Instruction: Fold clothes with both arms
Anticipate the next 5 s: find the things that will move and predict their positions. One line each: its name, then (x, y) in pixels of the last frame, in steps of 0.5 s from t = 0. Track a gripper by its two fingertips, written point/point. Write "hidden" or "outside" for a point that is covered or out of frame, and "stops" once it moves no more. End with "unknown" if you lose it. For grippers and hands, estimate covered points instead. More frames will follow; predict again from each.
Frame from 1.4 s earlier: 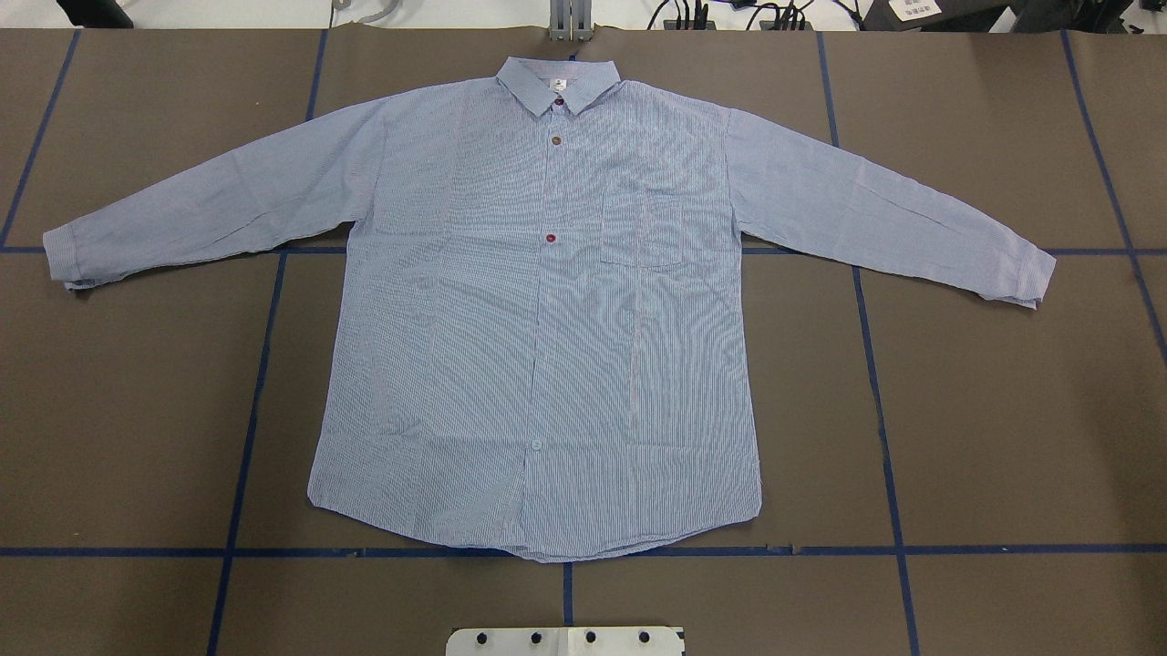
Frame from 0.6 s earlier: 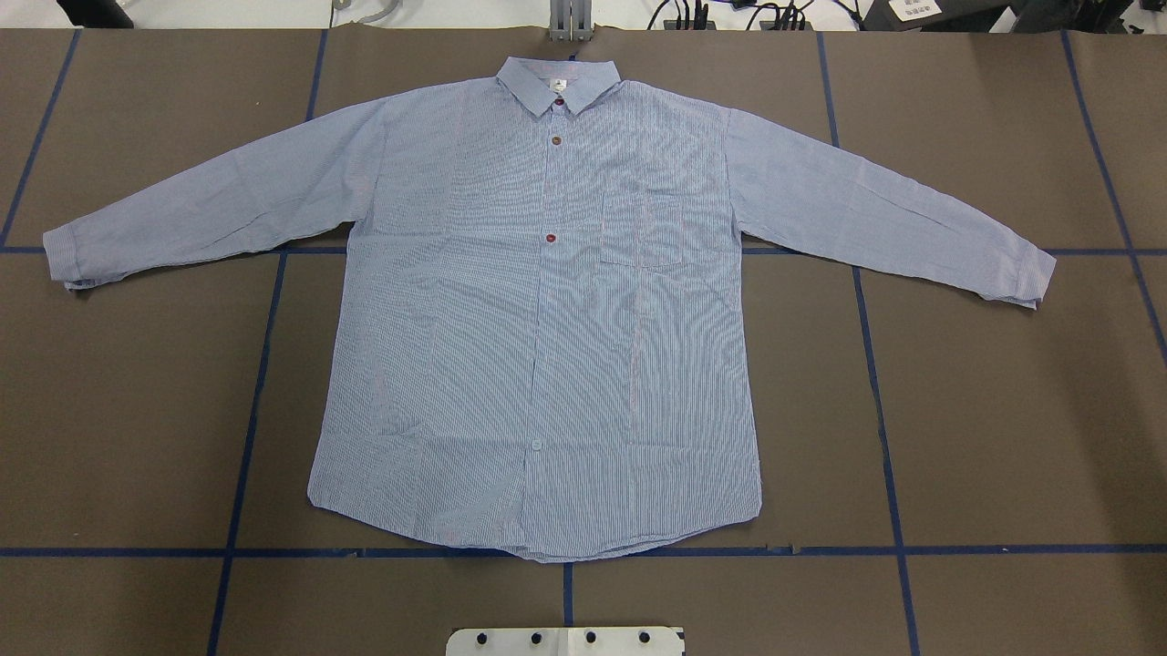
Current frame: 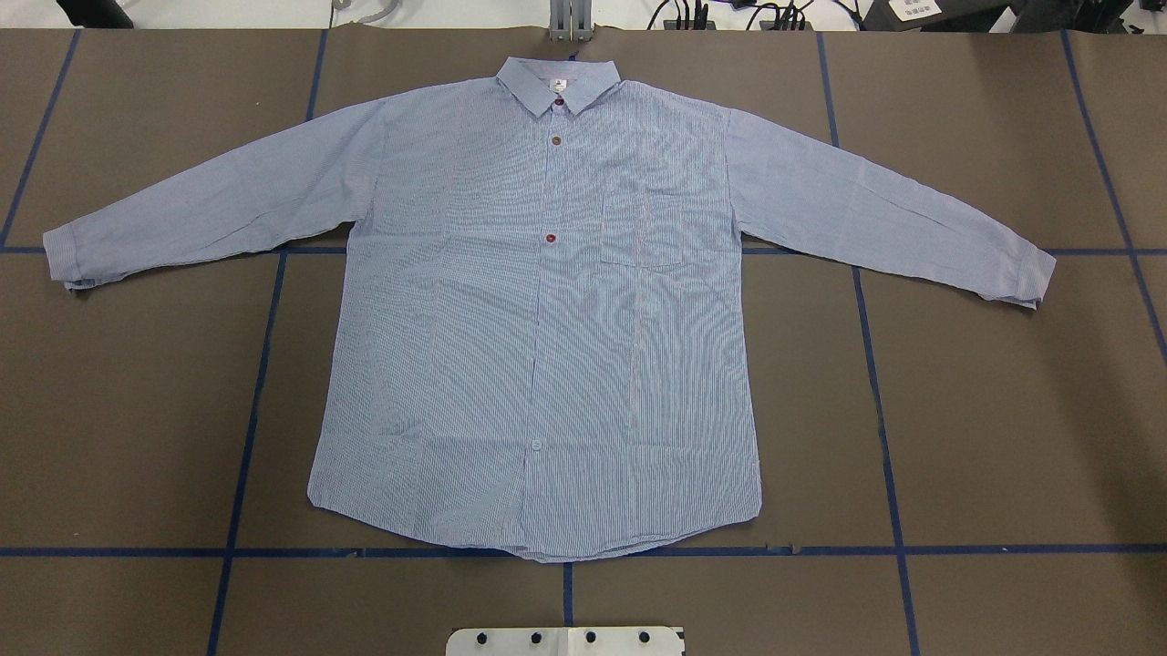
light blue striped shirt: (543, 297) (543, 297) (543, 297) (543, 297) (543, 297) (544, 297) (545, 297) (532, 300) (517, 303) (510, 306) (507, 308)
robot's right gripper: outside outside (1047, 266)/(1105, 269) (1015, 290)/(1067, 294) (1005, 291)/(1044, 293) (1000, 285)/(1032, 287) (1007, 281)/(1010, 281) (915, 217)/(918, 217) (697, 156)/(701, 157) (548, 148)/(552, 149) (475, 167)/(489, 170)

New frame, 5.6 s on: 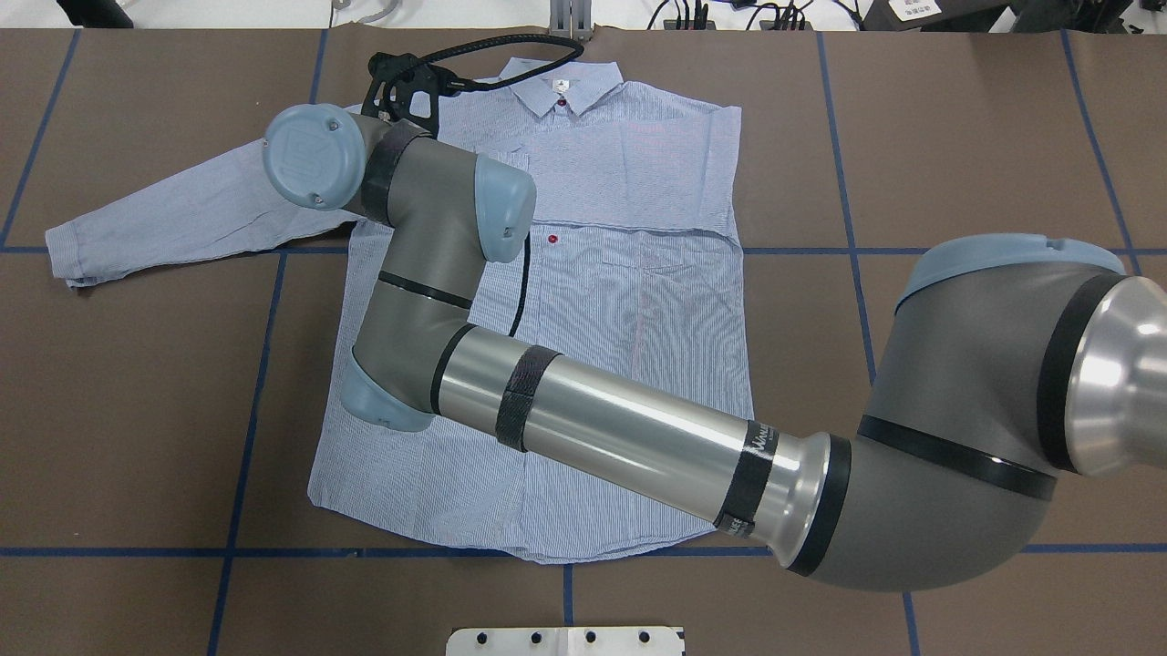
robot's left gripper: outside outside outside outside outside (9, 264)/(53, 262) (45, 259)/(74, 257) (53, 267)/(82, 265) (66, 267)/(81, 267) (92, 264)/(93, 264) (172, 201)/(173, 201)
robot's right gripper: (420, 162)/(481, 177) (468, 133)/(532, 152) (584, 88)/(653, 100) (812, 120)/(887, 115) (1084, 162)/(1157, 144) outside stops

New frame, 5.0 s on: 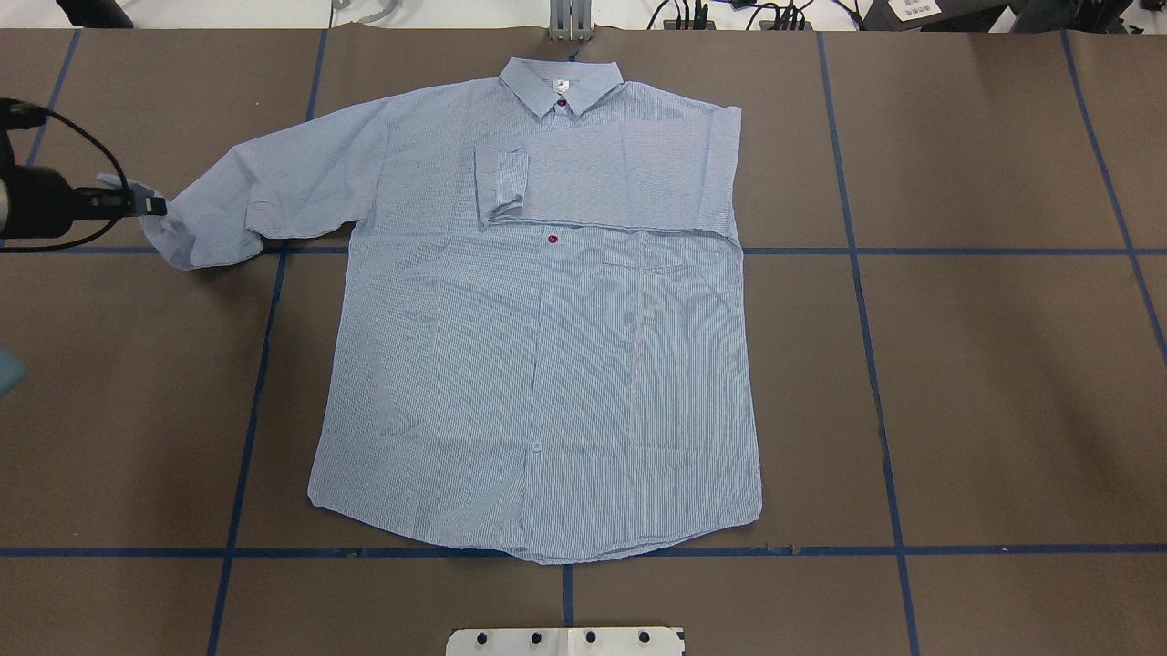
light blue striped shirt: (514, 310) (526, 314) (537, 318) stops
robot's left gripper: (169, 204)/(170, 204) (344, 150)/(344, 150) (531, 140)/(532, 140) (617, 126)/(618, 125) (626, 153)/(636, 152) (620, 186)/(682, 180) (559, 211)/(627, 217) (439, 266)/(506, 282) (322, 338)/(389, 350) (304, 438)/(370, 443) (307, 464)/(364, 467)
robot's right gripper: outside outside outside outside outside outside (1108, 173)/outside (971, 238)/(1046, 245) (861, 356)/(939, 369) (817, 425)/(894, 437) (815, 428)/(892, 440)

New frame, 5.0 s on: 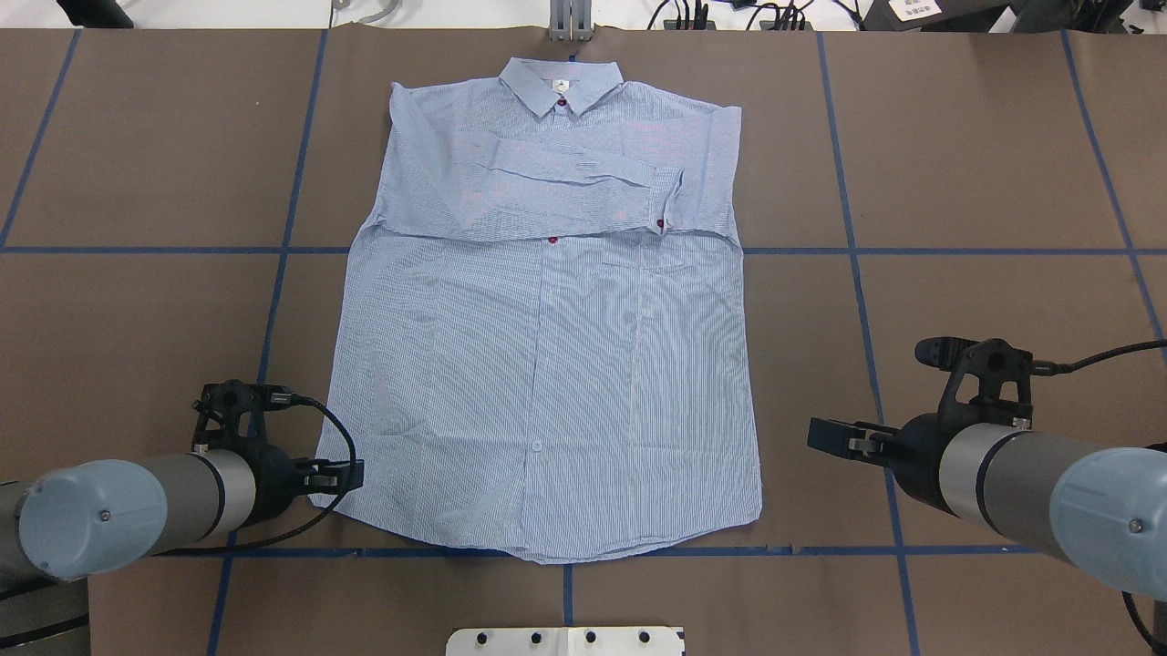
robot's left gripper: (307, 464)/(364, 467) (308, 466)/(353, 468) (309, 472)/(351, 474) (312, 479)/(353, 482) (321, 482)/(343, 483) (330, 481)/(332, 481) (338, 480)/(339, 480) (346, 478)/(347, 478) stops
robot's right gripper: (815, 428)/(892, 440) (815, 428)/(892, 440) (814, 429)/(892, 441) (814, 430)/(892, 441) (814, 430)/(892, 441) (813, 432)/(890, 444) (797, 458)/(869, 473) (779, 495)/(836, 511) (756, 504)/(789, 515) (746, 509)/(780, 520) (746, 518)/(779, 528)

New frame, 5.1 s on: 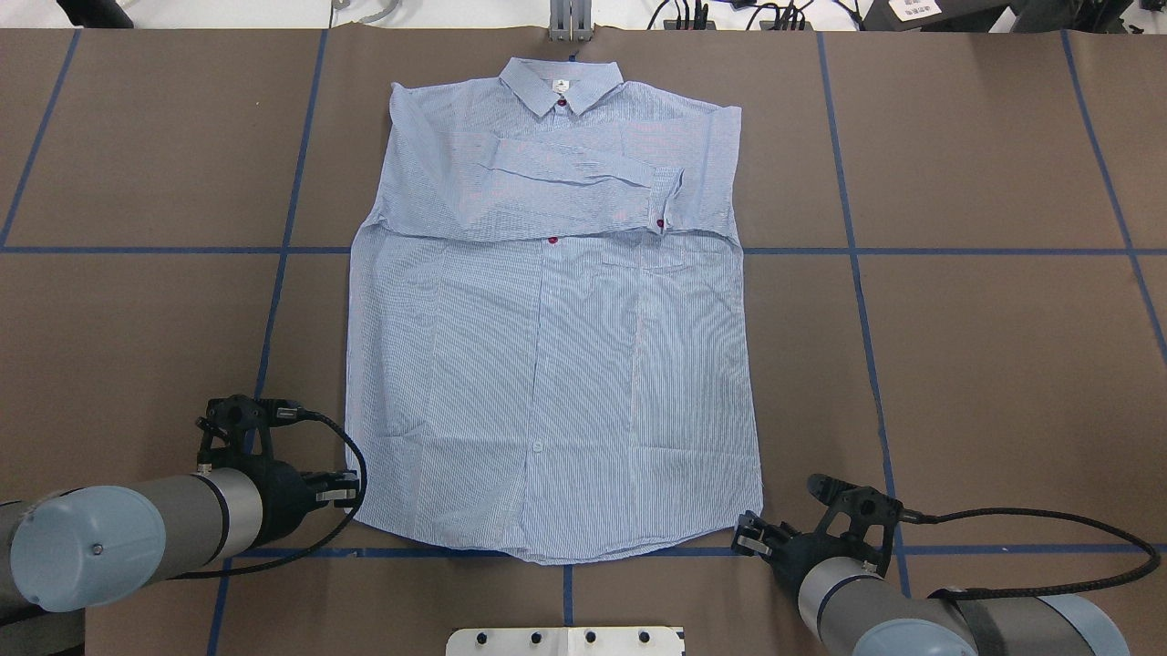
light blue striped shirt: (552, 321) (552, 321) (552, 321) (554, 324) (565, 349) (557, 447) (553, 396) (549, 332) (547, 321) (547, 316) (543, 308)
robot's left gripper: (354, 477)/(355, 477) (354, 477)/(355, 477) (353, 477)/(354, 477) (355, 478)/(356, 478) (351, 504)/(352, 504) (260, 582)/(261, 583) (334, 449)/(335, 449) (324, 269)/(325, 269) (350, 213)/(351, 213) (366, 214)/(367, 214) (364, 215)/(366, 215)
robot's right gripper: (746, 519)/(779, 529) (738, 519)/(765, 528) (739, 516)/(763, 523) (753, 510)/(753, 510) (795, 511)/(795, 511) (873, 539)/(874, 539) (819, 418)/(820, 418) (776, 260)/(777, 260) (731, 199)/(732, 199) stops

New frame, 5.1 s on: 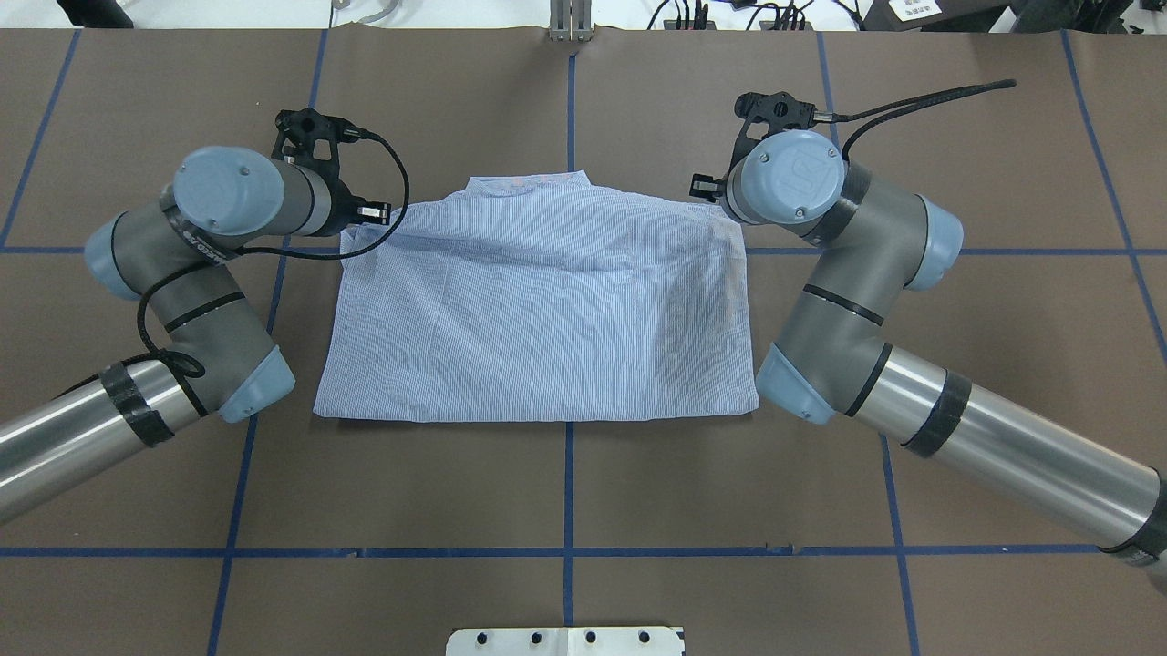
light blue striped shirt: (542, 306) (542, 306) (542, 306) (542, 306) (542, 306) (542, 306) (539, 306) (519, 295) (484, 276) (449, 256) (449, 248)
robot's left gripper: (361, 210)/(374, 212) (315, 212)/(372, 226) (309, 309)/(367, 320) (303, 359)/(361, 372) (316, 386)/(372, 400) (333, 406)/(379, 417) (348, 414)/(357, 416) (300, 354)/(301, 355) (253, 217)/(254, 217) (322, 109)/(323, 109) (346, 79)/(356, 82)
robot's right gripper: (726, 199)/(739, 201) (711, 167)/(771, 178) (714, 166)/(780, 178) (715, 166)/(781, 178) (715, 167)/(781, 178) (714, 166)/(780, 178) (713, 165)/(779, 177) (712, 164)/(778, 175) (709, 165)/(775, 177) (696, 173)/(762, 184) (664, 188)/(730, 204)

